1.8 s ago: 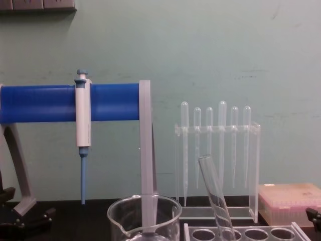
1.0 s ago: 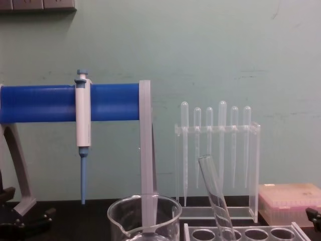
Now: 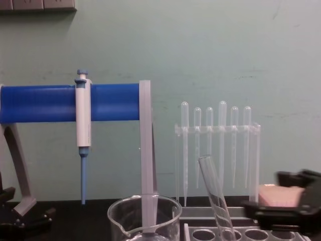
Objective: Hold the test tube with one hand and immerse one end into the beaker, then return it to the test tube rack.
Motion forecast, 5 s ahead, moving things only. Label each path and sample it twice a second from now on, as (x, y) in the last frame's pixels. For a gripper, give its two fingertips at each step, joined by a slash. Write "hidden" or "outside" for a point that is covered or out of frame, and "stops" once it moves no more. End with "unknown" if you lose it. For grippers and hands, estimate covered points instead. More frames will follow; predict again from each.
glass test tube: (222, 214) (222, 214) (222, 214) (222, 214) (232, 185) (236, 155) stops
robot's right gripper: (246, 210)/(277, 179) (193, 209)/(220, 181) (191, 205)/(213, 182) (205, 190)/(215, 181) (221, 149)/(228, 145) (227, 114)/(235, 111) stops

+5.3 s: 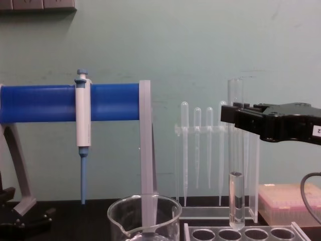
glass test tube: (236, 155) (236, 155) (236, 155) (236, 155) (224, 140) (190, 131) (148, 162) (143, 197) stops
robot's right gripper: (227, 115)/(235, 112) (227, 115)/(235, 112) (227, 115)/(235, 112) (227, 115)/(235, 112) (224, 107)/(232, 104) (162, 71)/(171, 69) (129, 116)/(138, 112) (132, 165)/(140, 161) stops

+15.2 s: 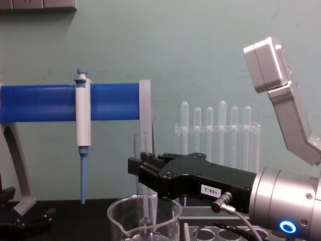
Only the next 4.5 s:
glass test tube: (144, 198) (172, 141) (197, 104) (216, 148) (231, 185) (227, 200) (223, 214) stops
robot's right gripper: (133, 165)/(142, 160) (136, 109)/(146, 105) (211, 68)/(220, 65) (231, 126)/(240, 123) (220, 152)/(229, 148) (214, 180)/(222, 174) (221, 207)/(241, 192) (301, 217)/outside (320, 226)/outside (320, 228)/outside

